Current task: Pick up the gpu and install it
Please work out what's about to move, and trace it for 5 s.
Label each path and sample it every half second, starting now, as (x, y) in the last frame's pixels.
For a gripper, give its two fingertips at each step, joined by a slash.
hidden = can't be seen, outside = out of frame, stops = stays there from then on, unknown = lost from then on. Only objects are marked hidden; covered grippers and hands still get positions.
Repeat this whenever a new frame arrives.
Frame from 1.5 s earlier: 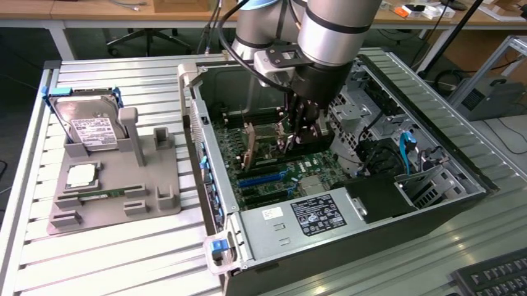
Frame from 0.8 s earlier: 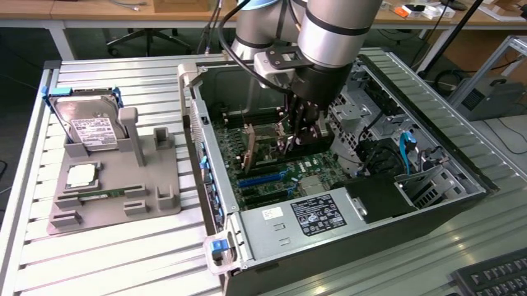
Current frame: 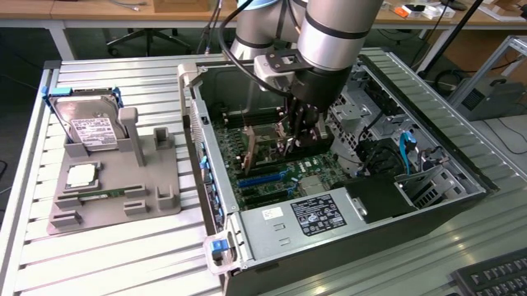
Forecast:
gripper: (308, 137)/(311, 144) (308, 138)/(311, 145) (308, 139)/(311, 146) (308, 141)/(311, 147) (308, 142)/(312, 149) (308, 144)/(312, 151) (308, 146)/(312, 152) (308, 146)/(311, 153) stops

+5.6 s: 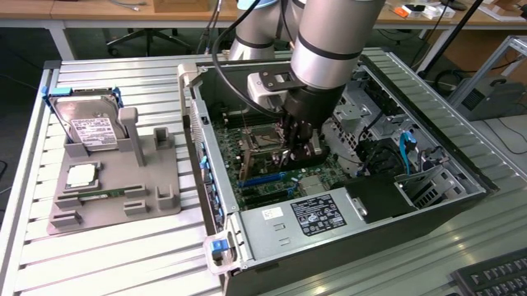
graphics card: (285, 157) (285, 157) (284, 157) (283, 158) (282, 158) (281, 159) (280, 159) (278, 160) (277, 160) stops
gripper: (304, 149)/(307, 156) (303, 149)/(306, 156) (303, 149)/(306, 156) (302, 149)/(305, 156) (301, 150)/(304, 157) (300, 150)/(303, 157) (298, 150)/(301, 157) (296, 151)/(299, 158) stops

